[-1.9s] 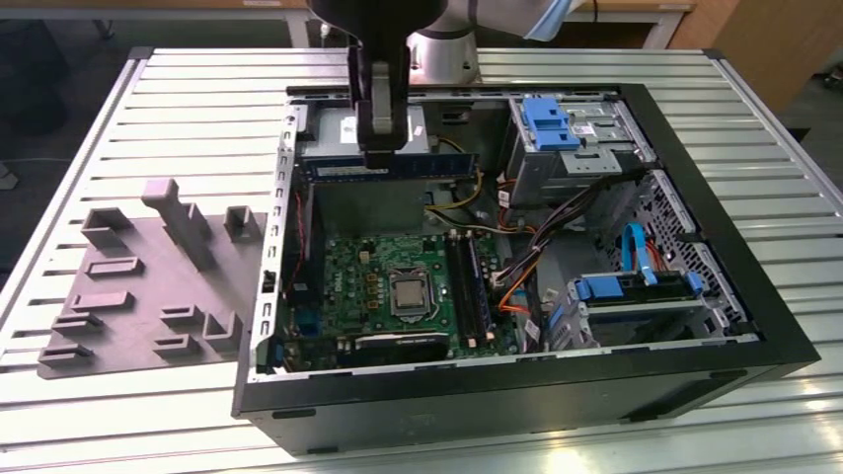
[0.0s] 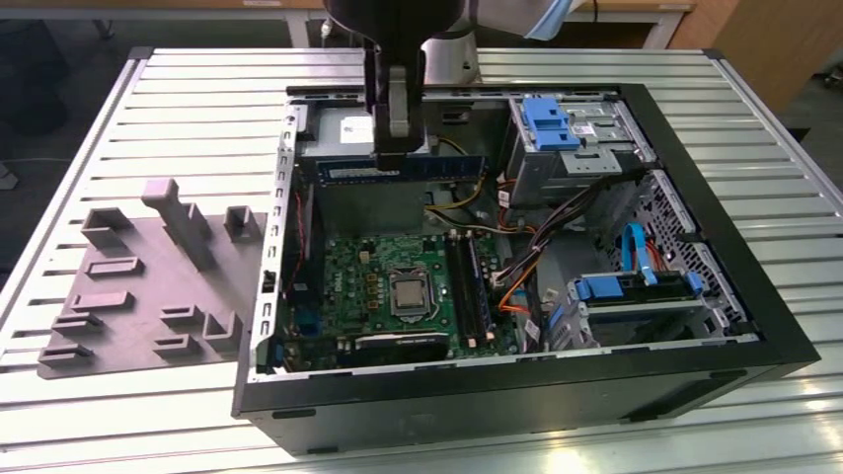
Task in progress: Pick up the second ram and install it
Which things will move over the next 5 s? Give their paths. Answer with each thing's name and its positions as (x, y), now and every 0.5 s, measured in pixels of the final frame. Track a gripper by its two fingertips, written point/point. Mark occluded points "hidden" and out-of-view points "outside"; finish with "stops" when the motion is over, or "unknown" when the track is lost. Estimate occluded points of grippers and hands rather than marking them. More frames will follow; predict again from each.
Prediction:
blue RAM stick: (400, 170) (403, 173) (405, 177) (408, 180) (410, 184) (410, 186) (410, 189) (410, 191) (409, 194) stops
gripper: (390, 165)/(390, 166) (393, 169)/(393, 170) (395, 173)/(395, 174) (396, 177)/(396, 178) (397, 179)/(397, 180) (397, 182)/(397, 183) (397, 184)/(397, 186) (397, 187)/(397, 189) (397, 190)/(397, 191) stops

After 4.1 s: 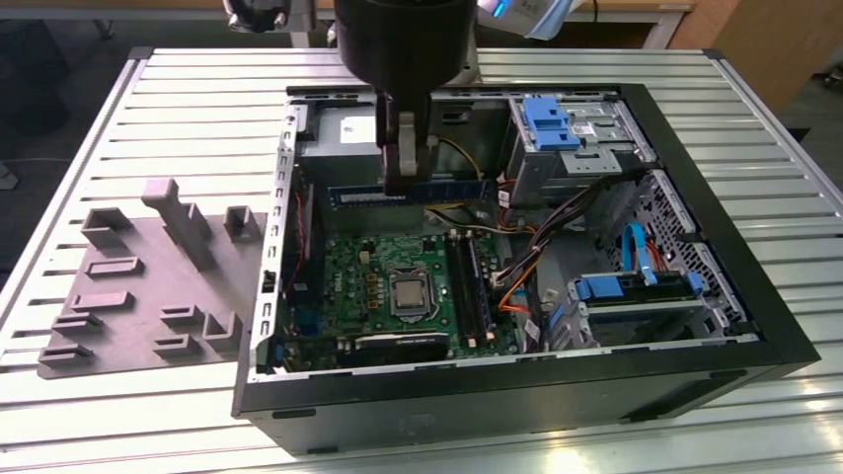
blue RAM stick: (408, 195) (408, 197) (408, 200) (408, 202) (407, 204) (407, 207) (408, 211) (409, 216) (411, 220) (414, 224) (416, 227)
gripper: (397, 190)/(397, 191) (397, 193)/(397, 194) (397, 195)/(397, 196) (397, 197)/(397, 198) (397, 199)/(398, 201) (398, 202)/(398, 204) (398, 207)/(398, 208) (401, 210)/(401, 211) (402, 214)/(403, 215) (404, 218)/(404, 219) (407, 222)/(407, 223)

